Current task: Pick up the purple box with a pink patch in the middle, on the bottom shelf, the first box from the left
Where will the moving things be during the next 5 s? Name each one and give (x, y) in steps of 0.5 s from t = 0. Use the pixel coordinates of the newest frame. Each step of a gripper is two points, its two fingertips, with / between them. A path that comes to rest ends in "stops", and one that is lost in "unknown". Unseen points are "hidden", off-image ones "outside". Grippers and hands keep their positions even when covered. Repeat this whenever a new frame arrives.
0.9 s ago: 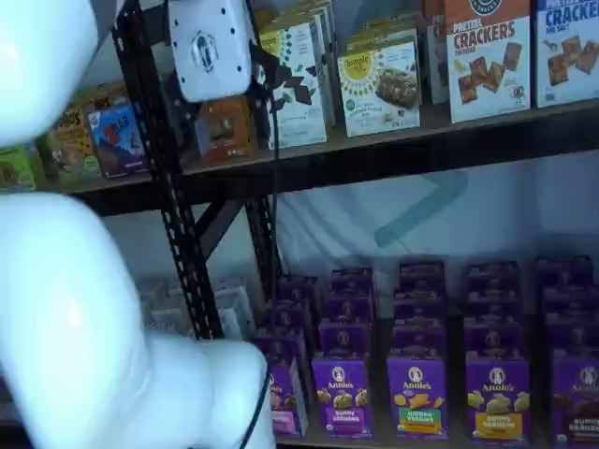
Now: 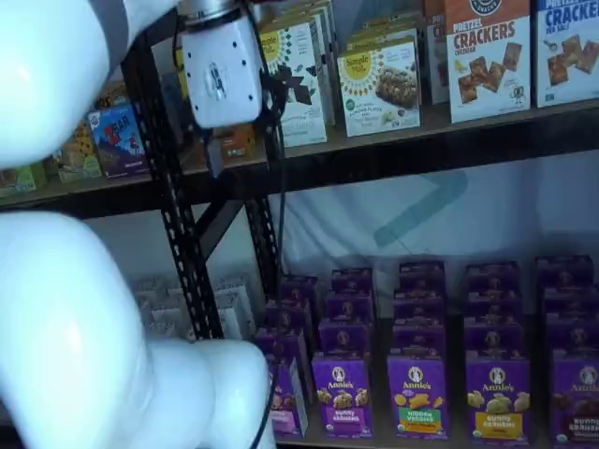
gripper: (218, 168)/(270, 162) (230, 210)/(280, 206) (240, 251)/(287, 249) (250, 279)/(295, 278) (257, 308)/(300, 307) (262, 335)/(304, 339) (266, 355)/(308, 361) (273, 369)/(313, 372) (273, 368)/(311, 370) (271, 365)/(308, 365) (264, 358)/(299, 359)

